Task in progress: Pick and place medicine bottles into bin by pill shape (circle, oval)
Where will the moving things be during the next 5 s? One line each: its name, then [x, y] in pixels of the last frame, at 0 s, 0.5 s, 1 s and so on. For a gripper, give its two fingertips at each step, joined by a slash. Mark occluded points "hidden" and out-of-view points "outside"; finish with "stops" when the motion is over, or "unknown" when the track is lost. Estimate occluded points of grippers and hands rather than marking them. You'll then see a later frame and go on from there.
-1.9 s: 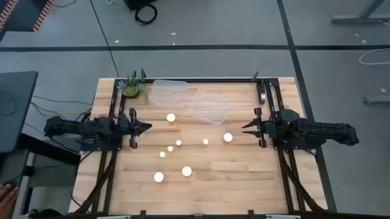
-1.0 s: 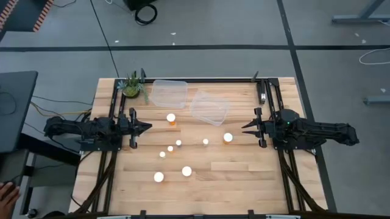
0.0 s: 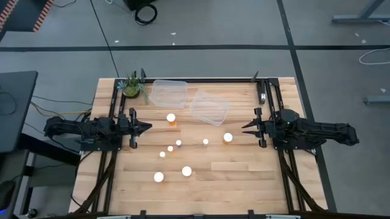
robot's left gripper: [152, 125]/[152, 126] [152, 125]/[152, 126] [152, 125]/[152, 126] [152, 124]/[152, 125] [151, 121]/[151, 122] [157, 129]/[157, 129] [162, 122]/[162, 123] [165, 118]/[167, 120] [163, 119]/[169, 125] stops

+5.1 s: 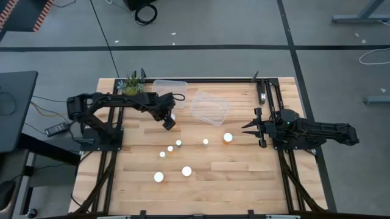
large amber bottle with white cap: [171, 119] hidden hidden hidden hidden hidden [167, 95] [164, 94] stops
robot's left gripper: [165, 118]/[171, 124] [166, 116]/[173, 122] [170, 114]/[176, 121] [171, 115]/[175, 119] [173, 105]/[177, 110] [169, 89]/[174, 93] [165, 92]/[171, 96] [162, 89]/[168, 93] [160, 84]/[167, 90] [173, 99]/[178, 105] [180, 119]/[184, 126]

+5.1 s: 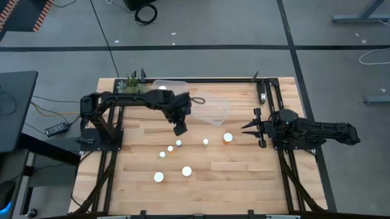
robot's left gripper: [181, 123]/[184, 131] [179, 149]/[180, 158] [150, 170]/[156, 178] [143, 178]/[150, 186] [149, 176]/[156, 185] [155, 175]/[162, 184] [158, 173]/[164, 181] [160, 171]/[164, 179] [165, 162]/[170, 170] [171, 144]/[175, 152] [175, 121]/[179, 128]

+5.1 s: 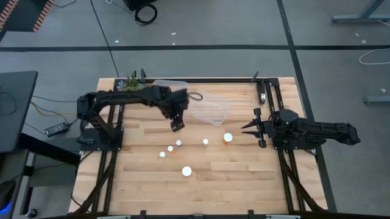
robot's left gripper: [177, 115]/[180, 123] [174, 91]/[179, 98] [175, 85]/[179, 91] [176, 86]/[180, 92] [175, 86]/[178, 92] [173, 87]/[177, 93] [171, 86]/[175, 94] [174, 91]/[178, 100] [173, 118]/[174, 127] [178, 133]/[178, 141] [175, 135]/[176, 143]

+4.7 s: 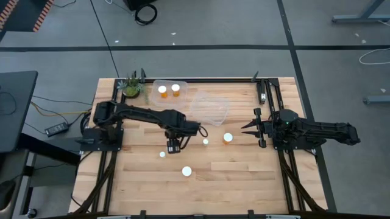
robot's left gripper: [173, 135]/[173, 142] [175, 137]/[176, 144] [174, 137]/[177, 147] [177, 139]/[180, 148] [179, 139]/[181, 146] [179, 139]/[180, 143] [188, 126]/[189, 130] [200, 105]/[201, 109] [206, 106]/[207, 110] [214, 101]/[215, 105] [214, 101]/[215, 105]

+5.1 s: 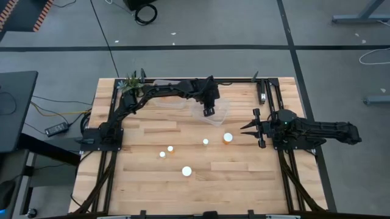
robot's left gripper: [214, 102]/[214, 105] [209, 102]/[210, 105] [202, 99]/[202, 102] [199, 99]/[200, 103] [200, 102]/[201, 106] [200, 106]/[200, 110] [200, 106]/[200, 111] [200, 105]/[200, 112] [201, 102]/[201, 111] [205, 110]/[204, 119] [202, 125]/[201, 134]

